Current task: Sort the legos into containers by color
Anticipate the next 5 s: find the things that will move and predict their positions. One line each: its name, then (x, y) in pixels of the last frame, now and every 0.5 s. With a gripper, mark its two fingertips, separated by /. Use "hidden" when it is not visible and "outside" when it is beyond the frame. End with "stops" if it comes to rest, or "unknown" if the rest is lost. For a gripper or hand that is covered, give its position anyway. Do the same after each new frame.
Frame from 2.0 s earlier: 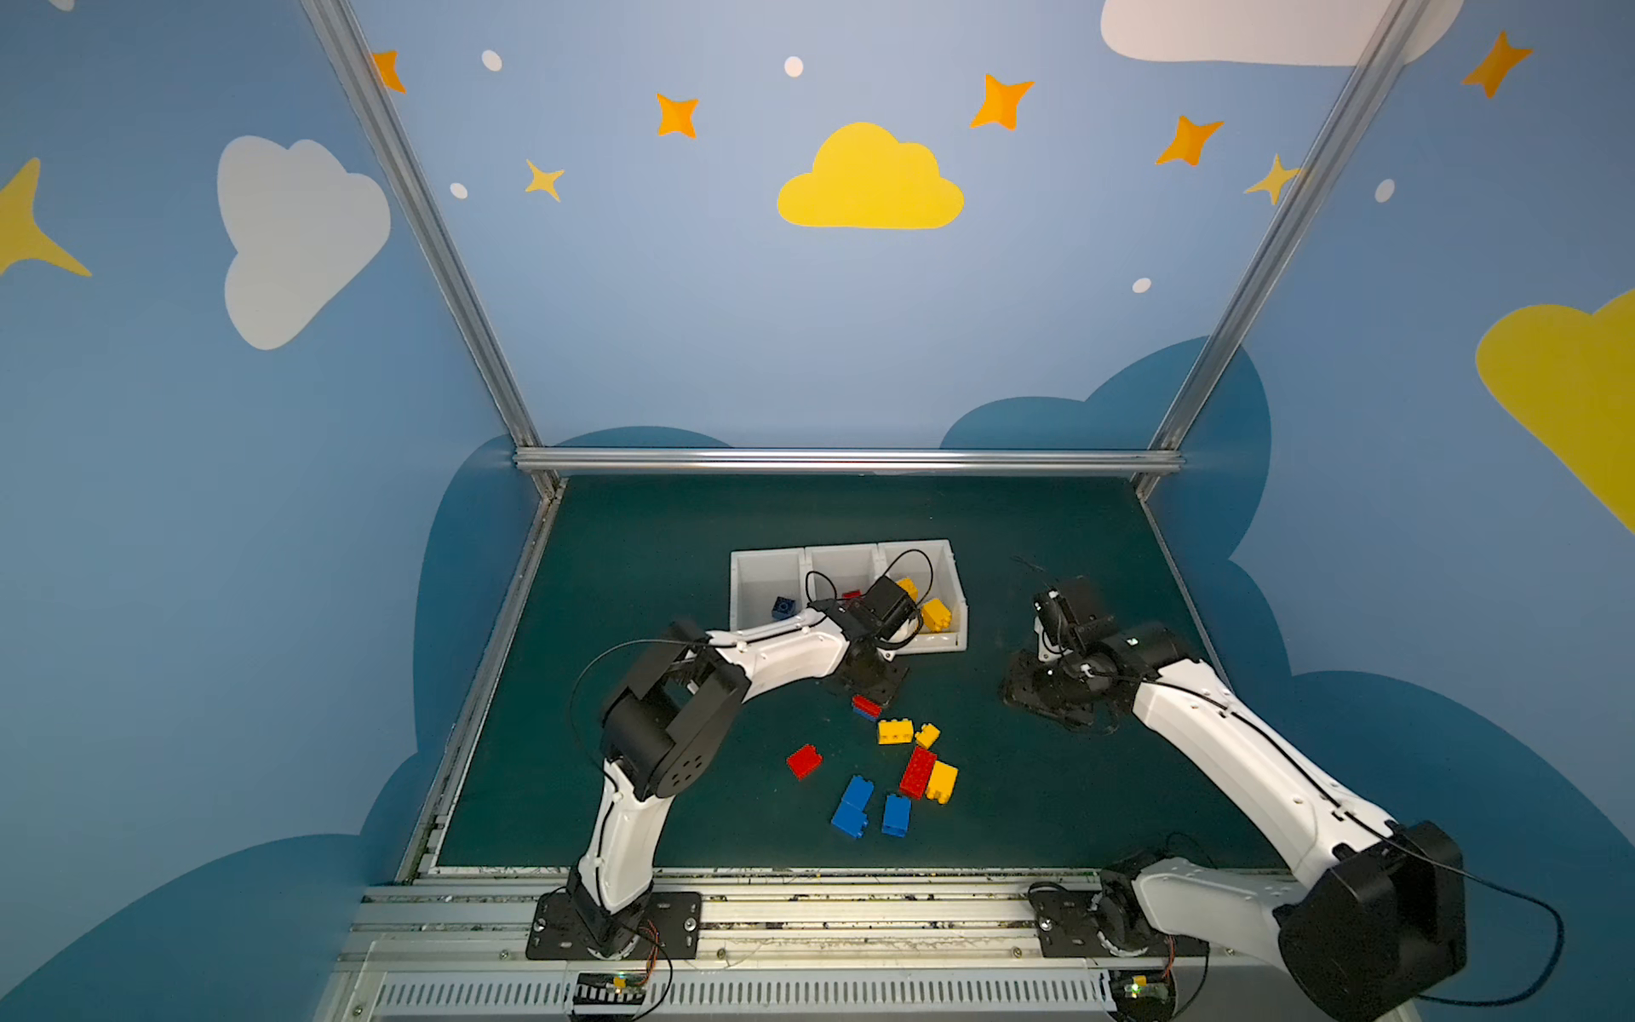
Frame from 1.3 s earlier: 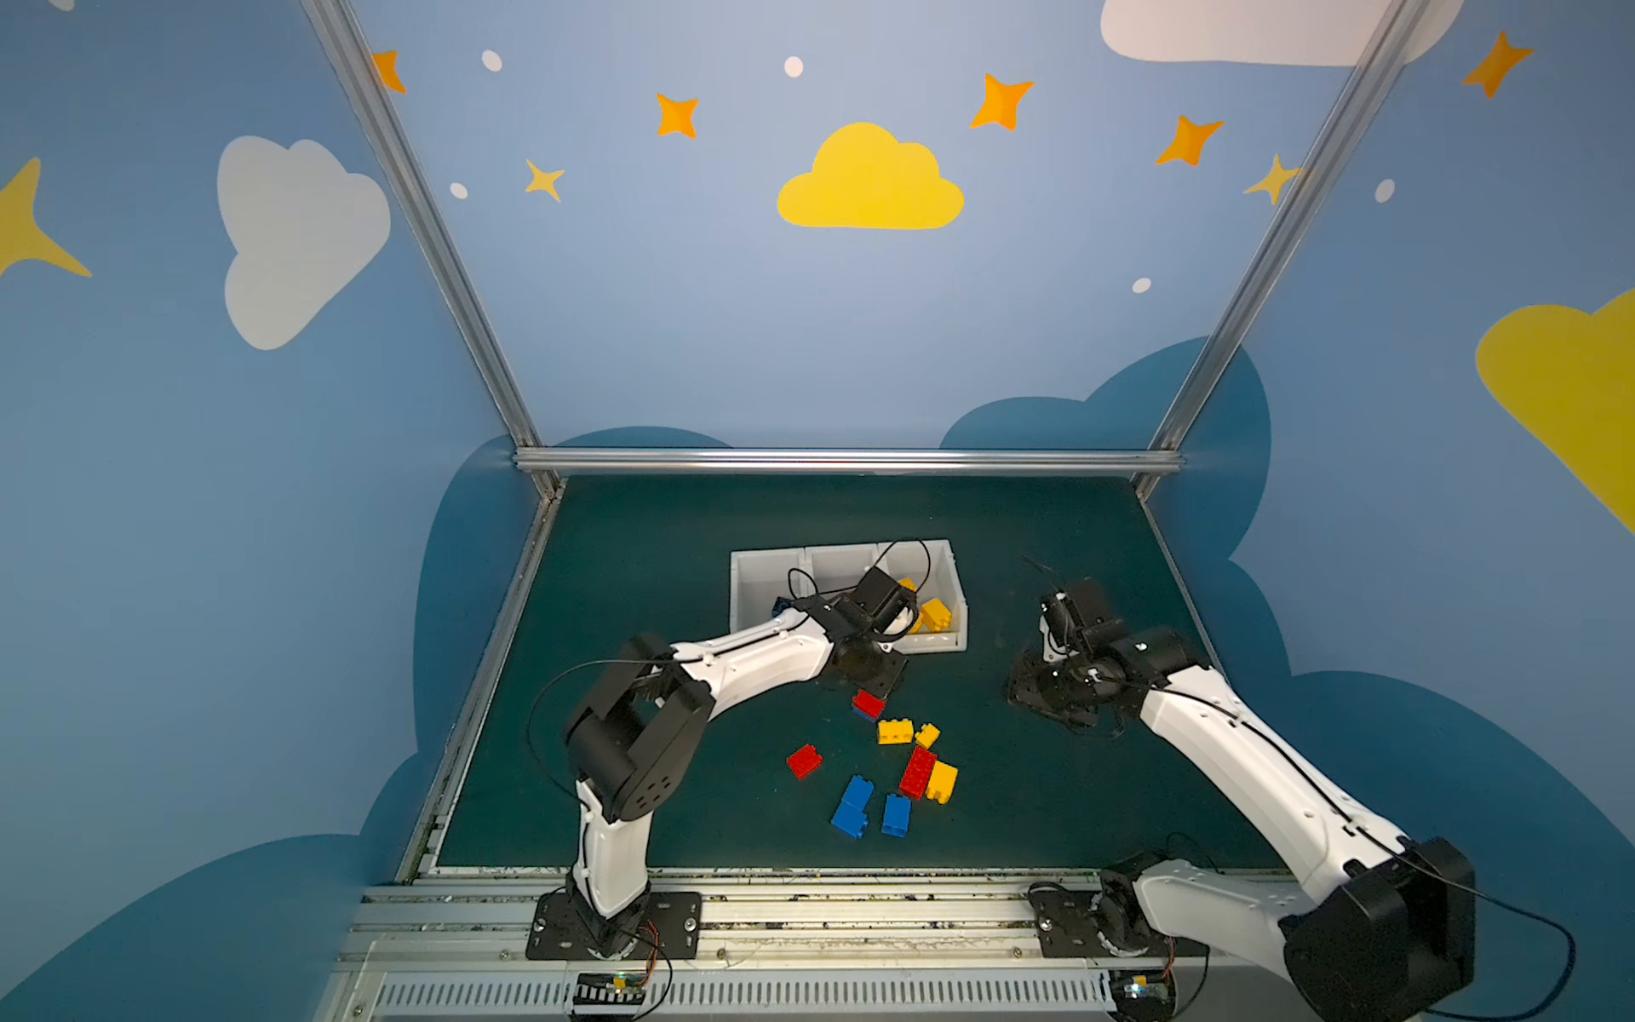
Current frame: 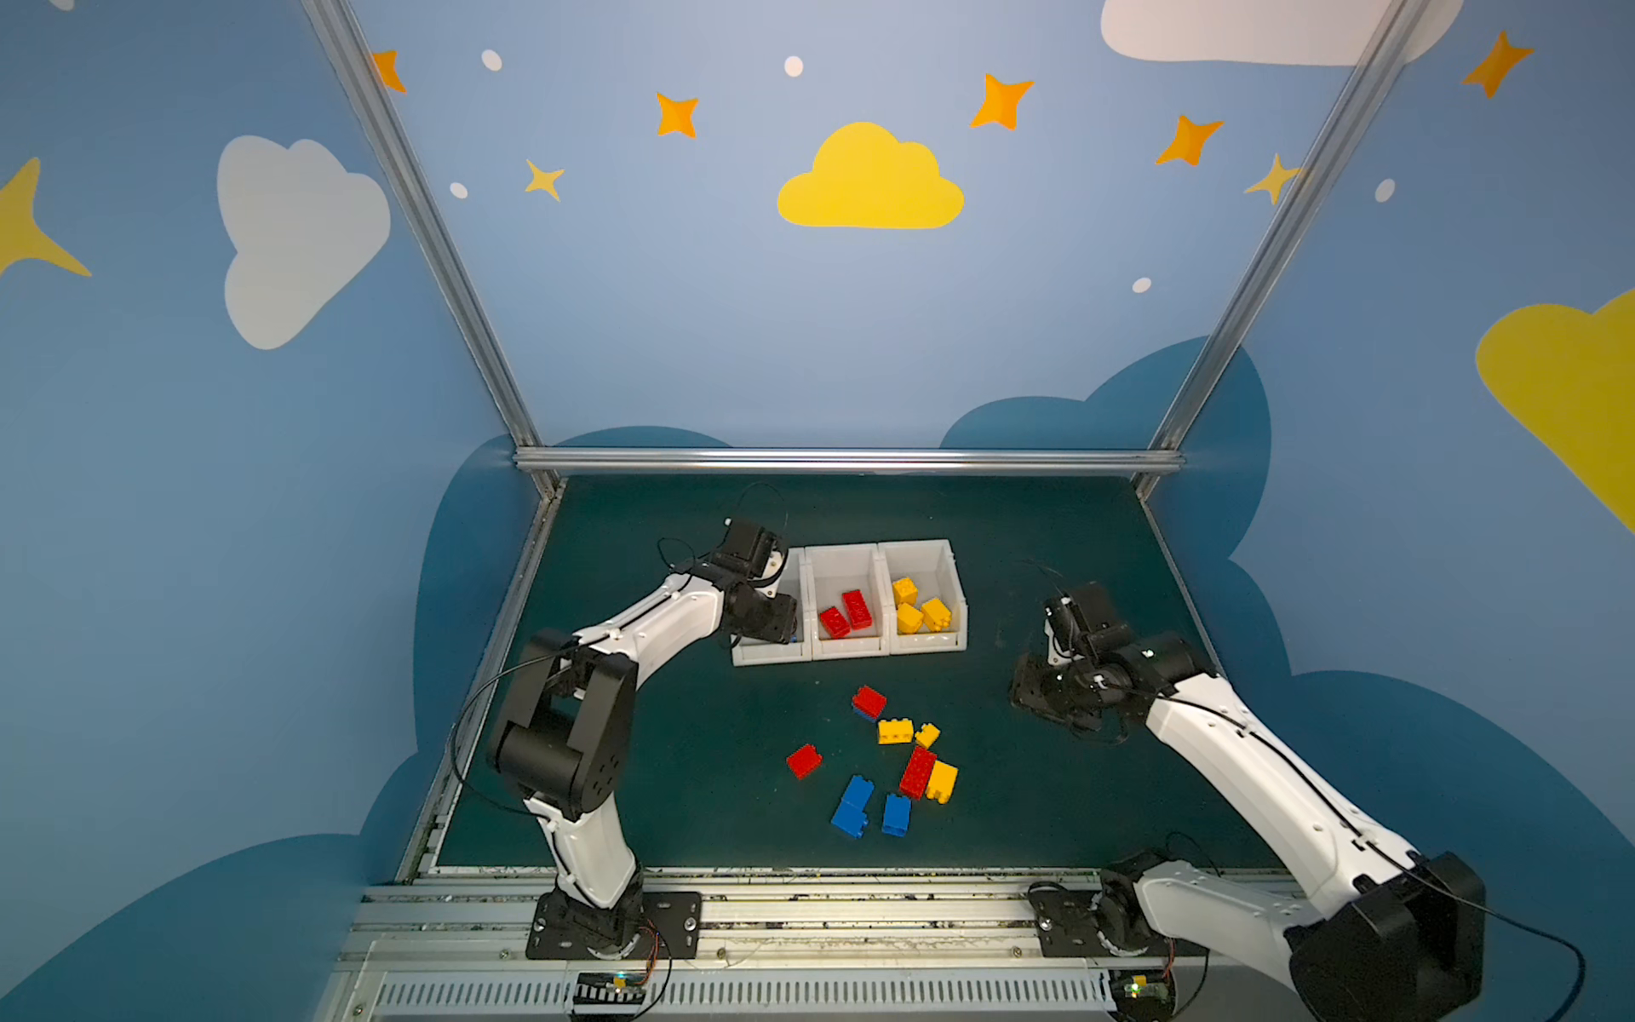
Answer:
yellow brick: (943, 782) (943, 782) (943, 782) (943, 782) (943, 782) (953, 786) (950, 738) (938, 641) (931, 594) stops
left gripper: (779, 641)/(792, 618) (777, 644)/(787, 621) (777, 662)/(782, 636) (769, 683)/(774, 655) (769, 698)/(772, 669) (769, 700)/(772, 672) (767, 703)/(770, 675) (764, 712)/(766, 684) (764, 726)/(766, 695) (766, 731)/(769, 700) (775, 739)/(778, 709)
right gripper: (1012, 698)/(1024, 672) (1009, 700)/(1022, 675) (999, 728)/(1009, 700) (965, 759)/(987, 755) (930, 777)/(966, 779) (938, 781)/(972, 784) (935, 734)/(968, 736) (925, 638)/(956, 640) (916, 590)/(949, 590) stops

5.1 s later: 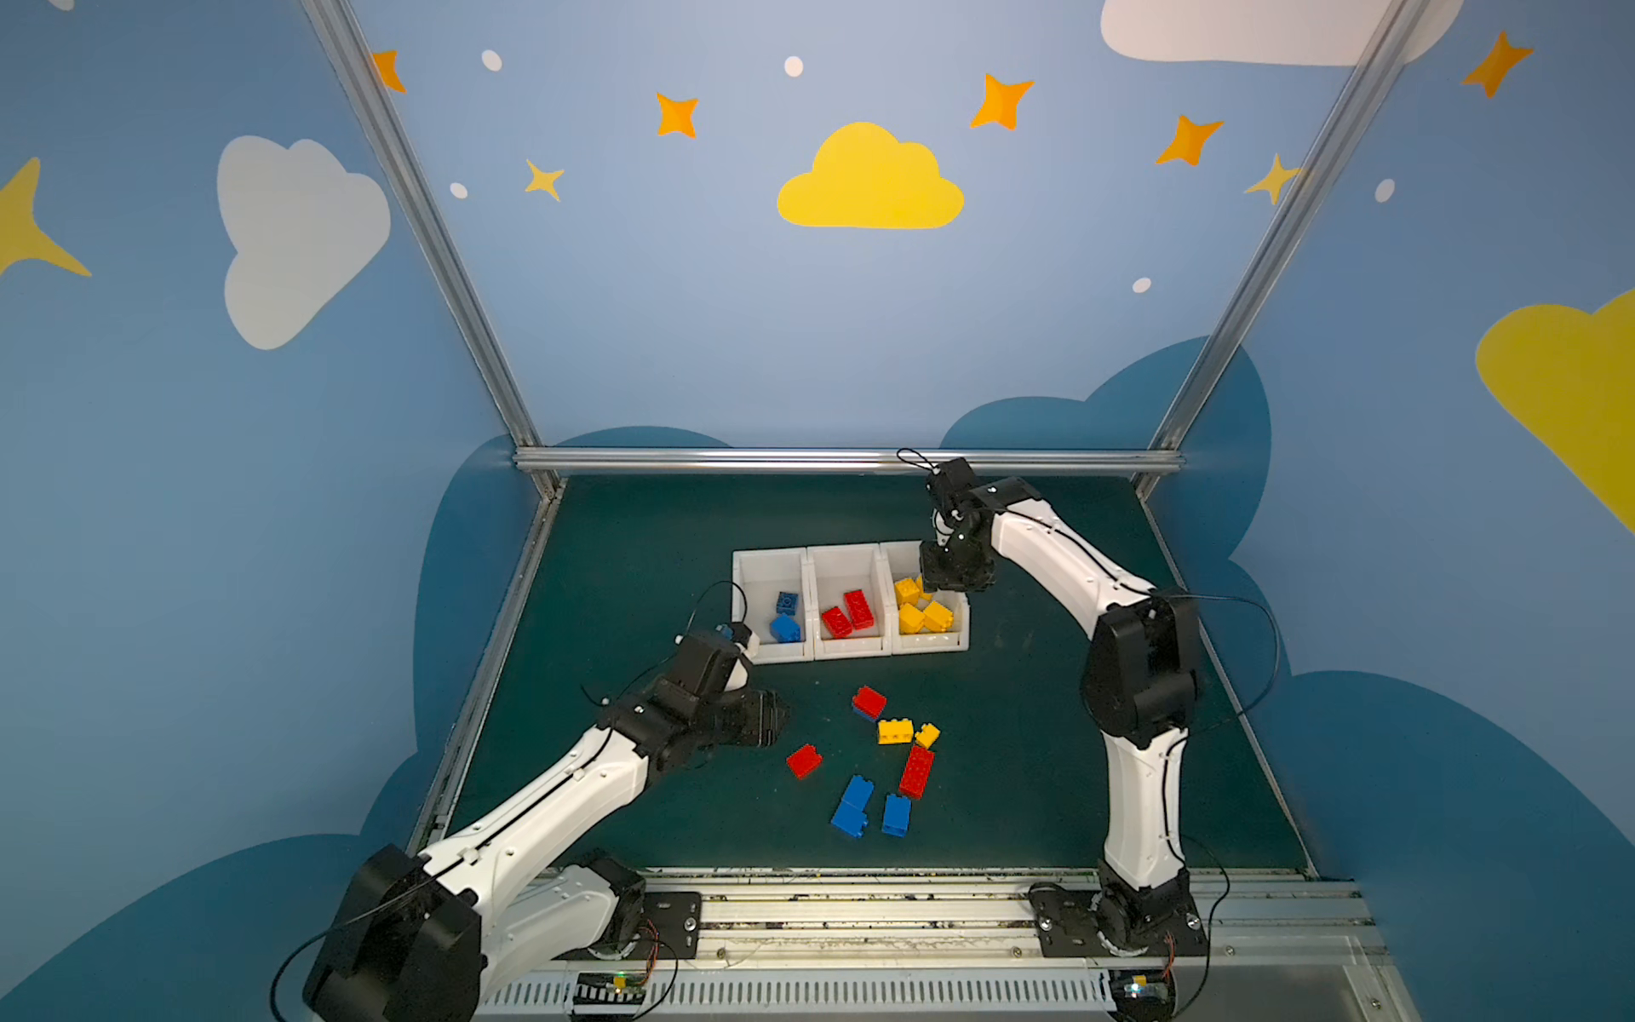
red brick: (869, 703) (869, 703) (869, 703) hidden hidden hidden (862, 619) stops
left gripper: (777, 741)/(779, 710) (820, 730)/(831, 702) (862, 716)/(878, 691) (869, 718)/(886, 695) (868, 717)/(883, 696) (863, 689)/(879, 668) (856, 625)/(875, 603) (850, 636)/(870, 610) (821, 662)/(835, 636) (792, 689)/(800, 662) (766, 713)/(769, 685)
right gripper: (925, 585)/(958, 588) (958, 635)/(983, 631) (991, 690)/(1008, 675) (1001, 710)/(1014, 687) (1002, 710)/(1015, 687) (1004, 710)/(1017, 687) (1005, 710)/(1017, 687) (996, 713)/(1011, 692) (957, 723)/(980, 711) (918, 733)/(949, 730) (874, 731)/(910, 733)

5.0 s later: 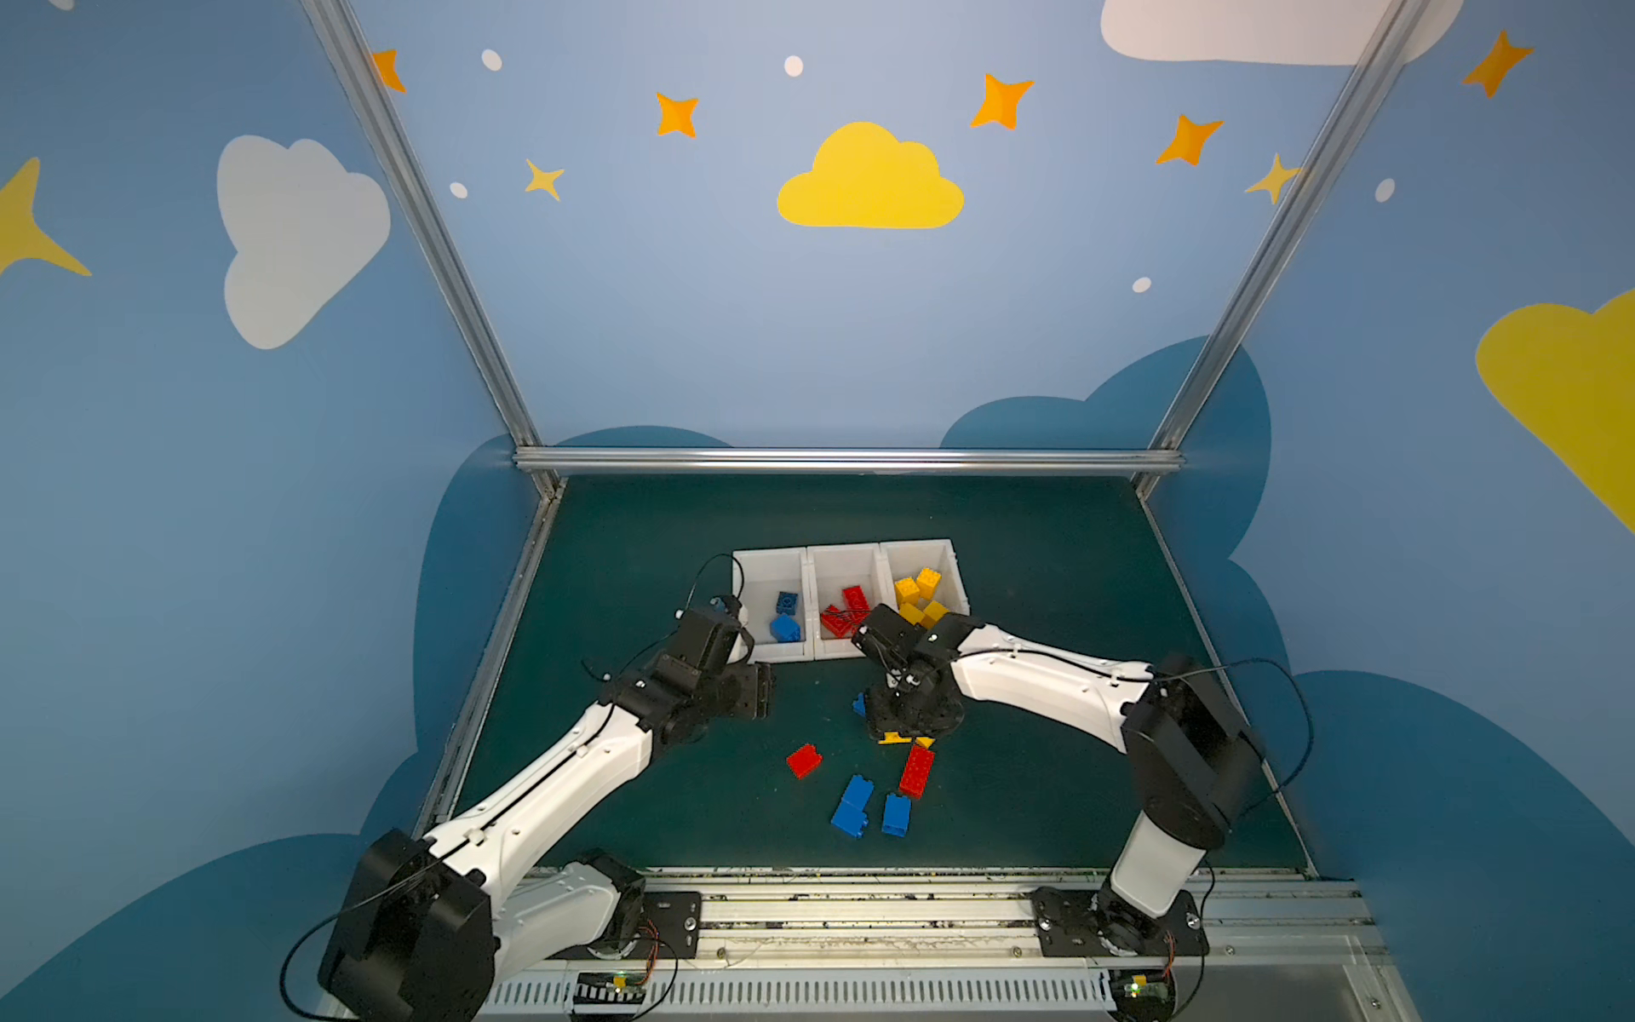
wide yellow brick: (894, 731) (889, 731) (899, 700) (924, 609) stops
left gripper: (766, 713)/(769, 685) (761, 721)/(764, 690) (761, 723)/(764, 692) (760, 727)/(762, 696) (756, 736)/(759, 705) (760, 742)/(765, 712) (790, 782)/(799, 750) (812, 790)/(823, 759) (823, 775)/(836, 751) (828, 764)/(842, 742) (831, 752)/(848, 733)
right gripper: (874, 731)/(910, 733) (871, 731)/(907, 728) (881, 703)/(917, 700) (909, 602)/(943, 603) (902, 588)/(938, 588) (917, 583)/(950, 588) (944, 619)/(973, 622) (957, 644)/(983, 644) stops

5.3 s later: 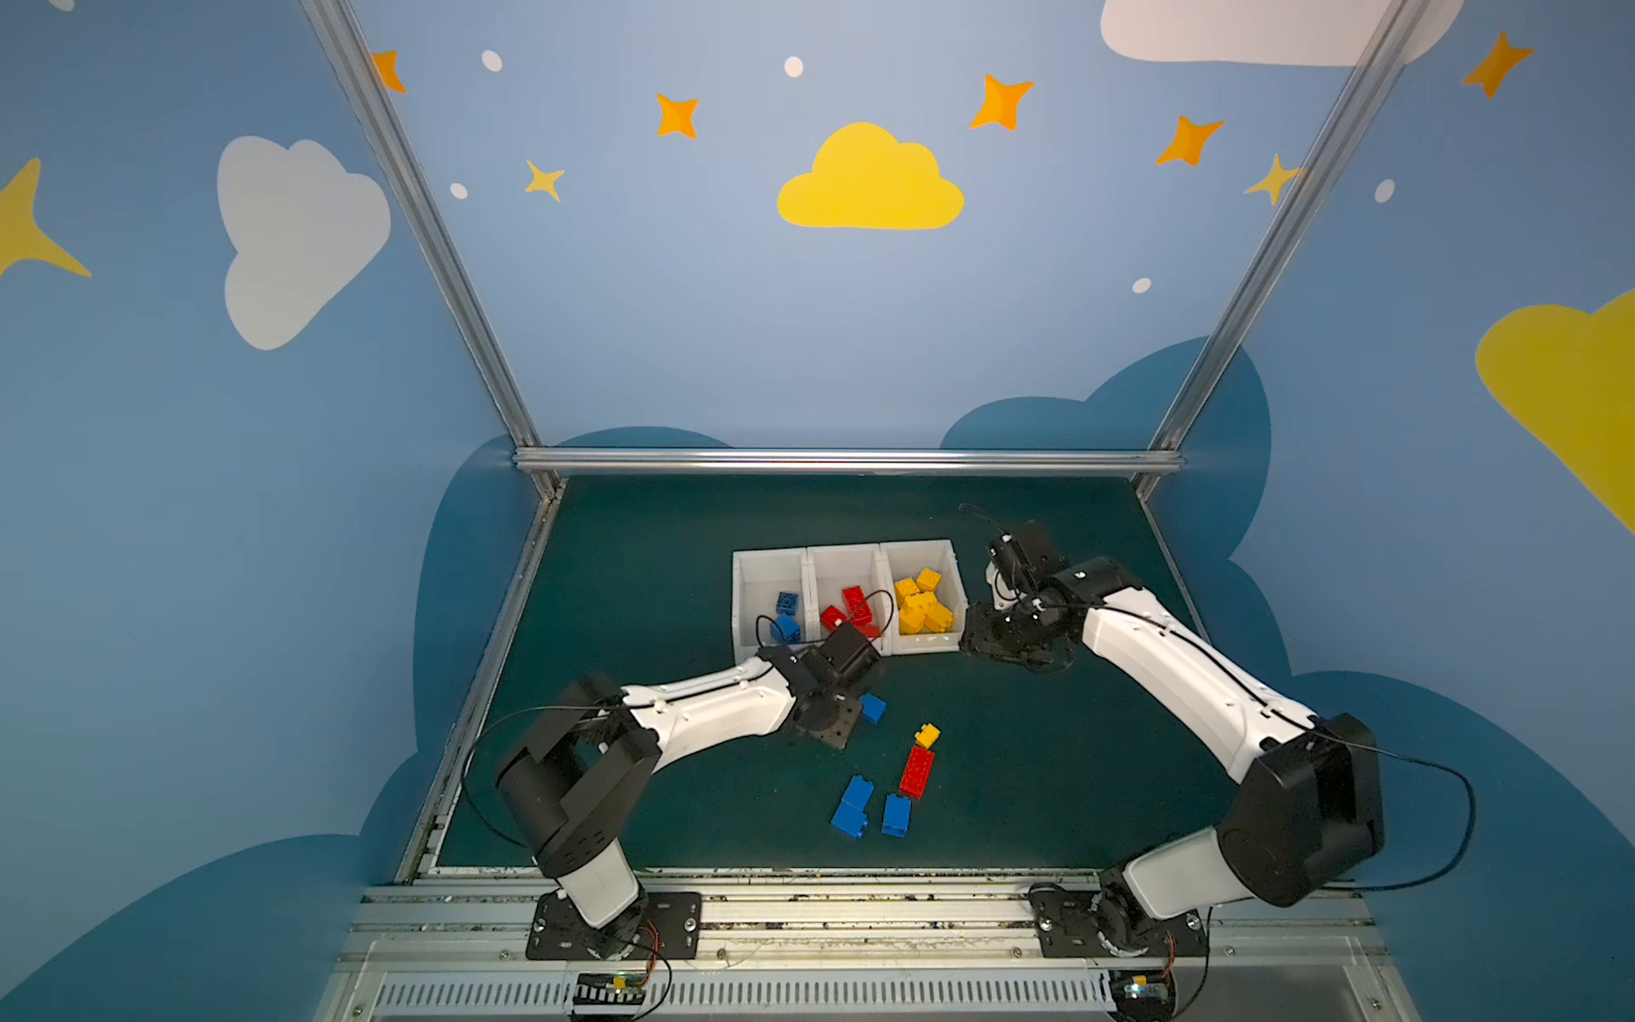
left gripper: (833, 746)/(851, 728) (850, 623)/(868, 602) (847, 596)/(867, 575) (843, 604)/(864, 581) (828, 614)/(843, 589) (805, 644)/(815, 616) (779, 700)/(784, 669) (779, 710)/(784, 682) (777, 715)/(782, 687) (772, 731)/(777, 700) (761, 751)/(766, 721)
right gripper: (963, 646)/(986, 646) (973, 653)/(996, 651) (979, 662)/(1000, 657) (983, 667)/(1004, 662) (970, 684)/(994, 684) (935, 708)/(968, 713) (907, 726)/(943, 726) (917, 733)/(945, 733) (927, 738)/(953, 738) (922, 715)/(948, 715) (917, 580)/(943, 583)

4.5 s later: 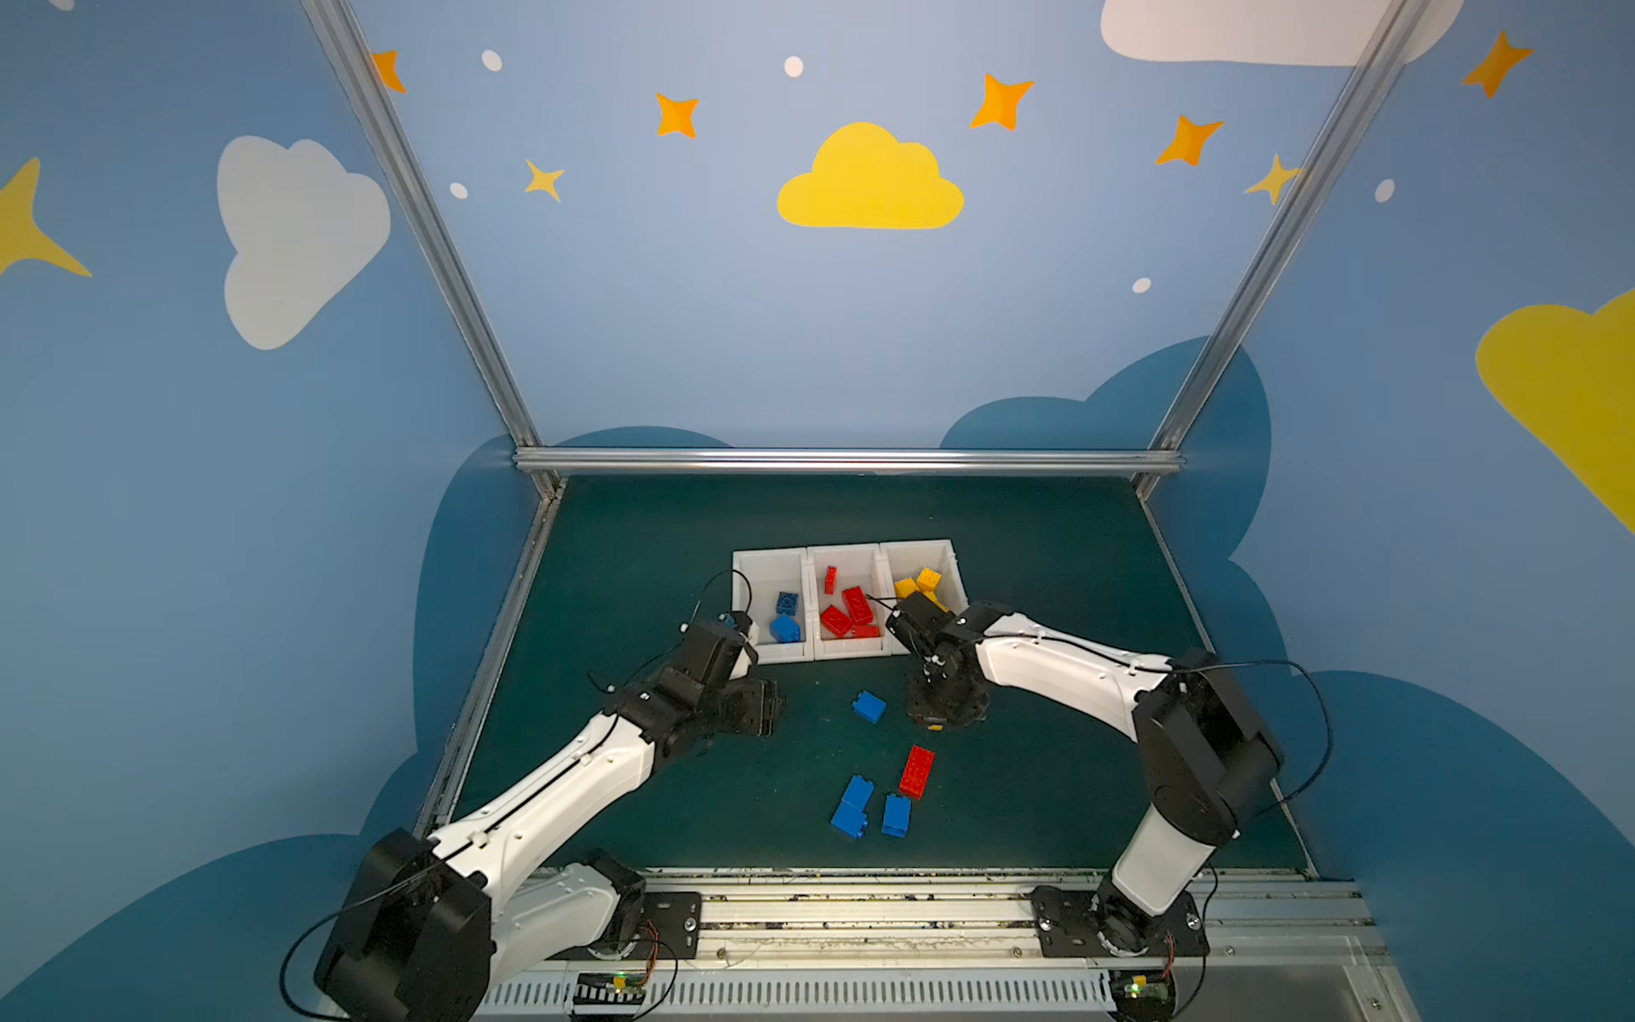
small yellow brick: (935, 718) hidden (932, 603) stops
blue brick: (856, 795) (856, 795) (856, 795) (856, 795) (856, 795) hidden hidden hidden hidden hidden (761, 618)
left gripper: (772, 731)/(777, 700) (761, 751)/(766, 721) (772, 772)/(779, 741) (795, 788)/(807, 758) (819, 802)/(836, 773) (845, 808)/(868, 785) (859, 811)/(883, 793) (861, 812)/(884, 795) (847, 762)/(870, 744) (786, 623)/(802, 605) (777, 616)/(797, 593)
right gripper: (922, 715)/(948, 715) (917, 580)/(943, 583) (910, 567)/(943, 570) (923, 584)/(955, 588) (942, 609)/(971, 613) (970, 650)/(995, 650) (984, 675)/(1006, 669) (991, 683)/(1010, 673) stops

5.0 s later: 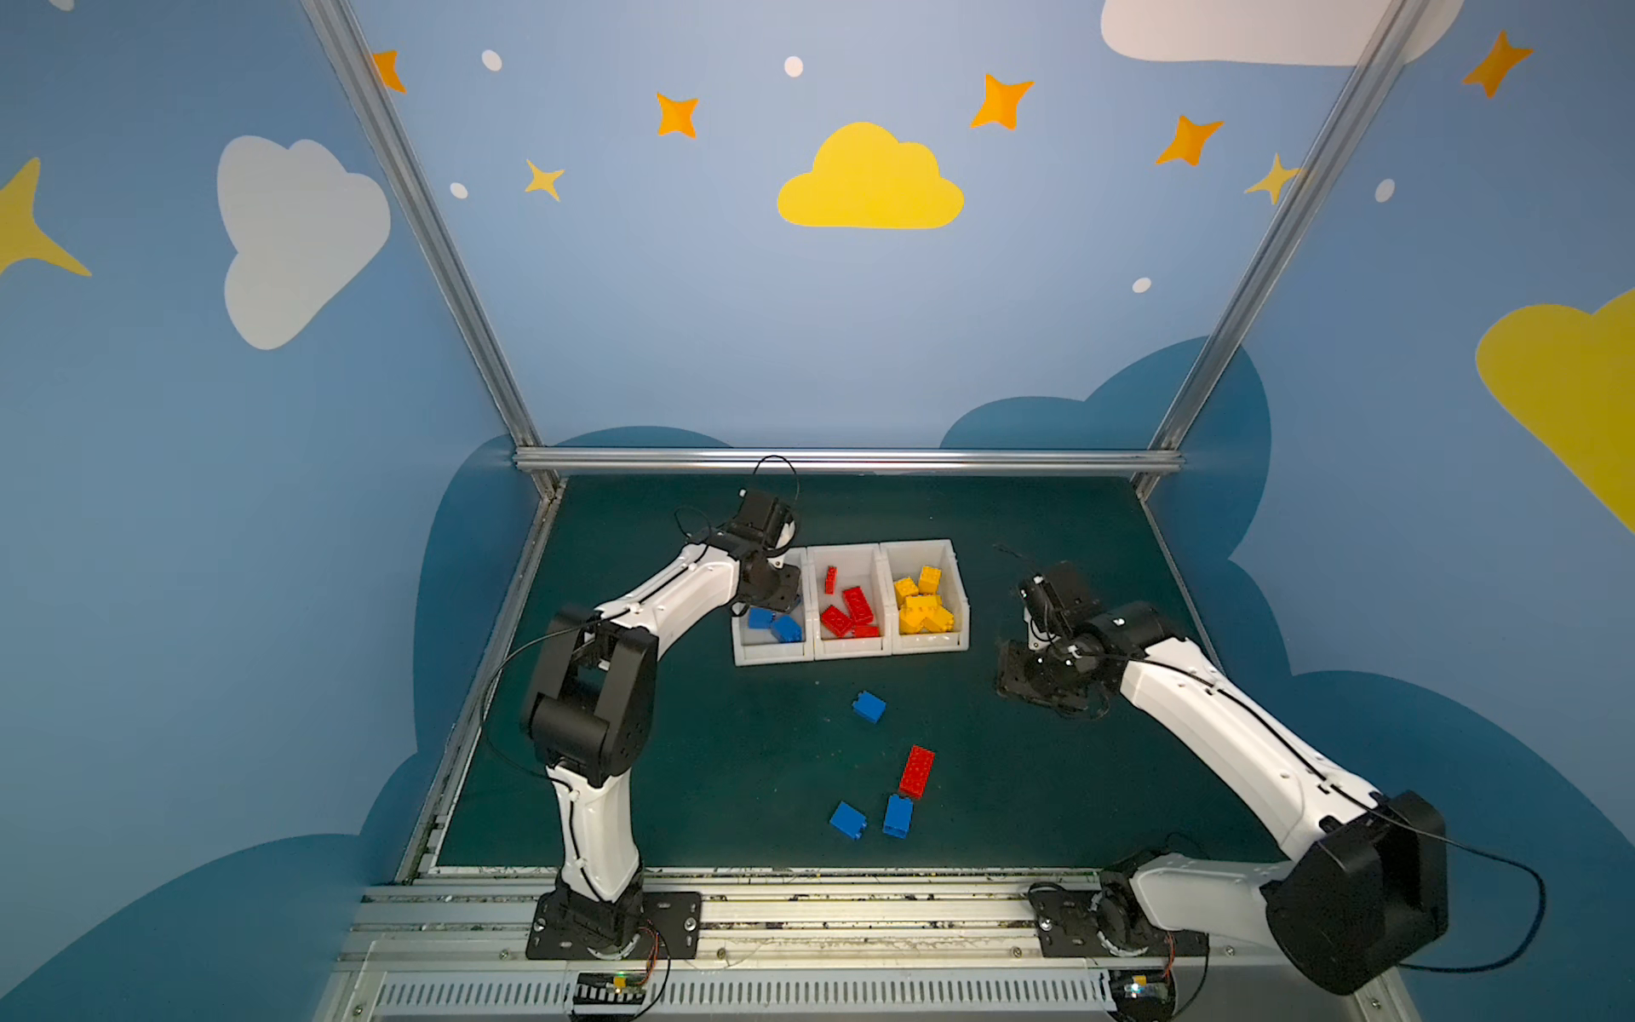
blue brick: (897, 815) (897, 815) (897, 815) (897, 815) (907, 817) (895, 795) (866, 754) hidden (759, 598) stops
left gripper: (777, 616)/(797, 593) (779, 613)/(797, 588) (774, 629)/(784, 600) (759, 667)/(764, 641) (757, 682)/(762, 655) (753, 695)/(758, 665) (745, 714)/(750, 683) (736, 748)/(741, 717) (736, 760)/(742, 730) (743, 766)/(748, 734) (763, 794)/(774, 760)
right gripper: (999, 687)/(1014, 675) (994, 690)/(1012, 677) (948, 728)/(978, 733) (881, 789)/(920, 792) (890, 808)/(926, 805) (877, 796)/(913, 790) (829, 720)/(862, 713) (780, 630)/(808, 623) (762, 592)/(793, 588) (764, 592)/(798, 590) (819, 591)/(849, 593)

